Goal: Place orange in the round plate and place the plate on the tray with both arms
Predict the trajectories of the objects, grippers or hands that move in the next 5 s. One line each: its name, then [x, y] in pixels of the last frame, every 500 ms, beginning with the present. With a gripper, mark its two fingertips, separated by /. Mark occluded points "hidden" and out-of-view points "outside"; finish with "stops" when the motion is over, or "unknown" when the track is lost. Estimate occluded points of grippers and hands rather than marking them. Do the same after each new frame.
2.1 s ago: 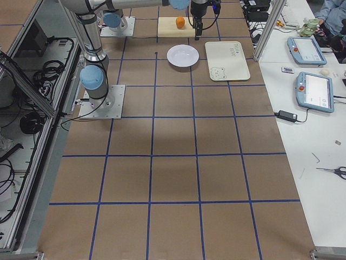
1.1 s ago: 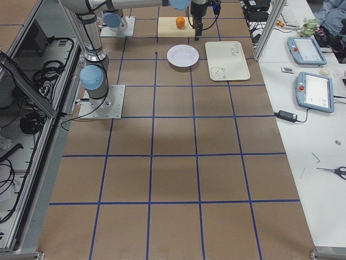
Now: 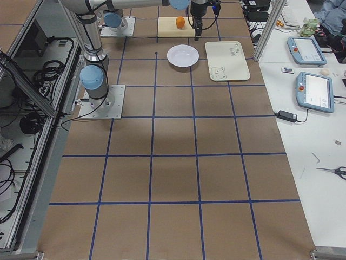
orange: [180, 22] [180, 22] [180, 22] [180, 22] [180, 22] [180, 22] [180, 22] [183, 27] [185, 32] [188, 38] [188, 43]
robot's left gripper: outside outside outside/[180, 5] [182, 5]/[183, 12] [183, 13]/[185, 20] [181, 18]/[183, 24] [180, 20]/[182, 25] [183, 18]/[186, 23] [188, 24]/[193, 28] [186, 38]/[191, 42] [184, 46]/[189, 51]

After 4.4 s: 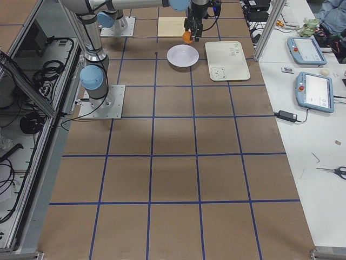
orange: [188, 37] [188, 42] [188, 48] [188, 53] hidden hidden hidden hidden hidden hidden hidden
robot's left gripper: [186, 36]/[191, 40] [185, 46]/[189, 50] [185, 43]/[190, 49] [198, 20]/[202, 27] [201, 2]/[204, 9] outside/[204, 3] outside/[200, 1] outside outside stops
robot's right gripper: [195, 30]/[197, 41] [195, 30]/[197, 41] [195, 31]/[196, 42] [197, 42]/[197, 54] [195, 50]/[193, 63] [190, 58]/[188, 71] [187, 58]/[186, 70] [184, 59]/[182, 71] [182, 60]/[181, 71] [182, 63]/[181, 66] [184, 58]/[184, 59]

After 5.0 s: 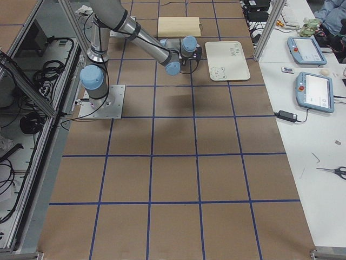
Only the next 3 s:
robot's right gripper: [184, 58]/[184, 59] [198, 51]/[198, 52] [219, 54]/[219, 55] [224, 63]/[224, 64] [228, 61]/[226, 68] [218, 50]/[219, 62] [197, 28]/[199, 38]

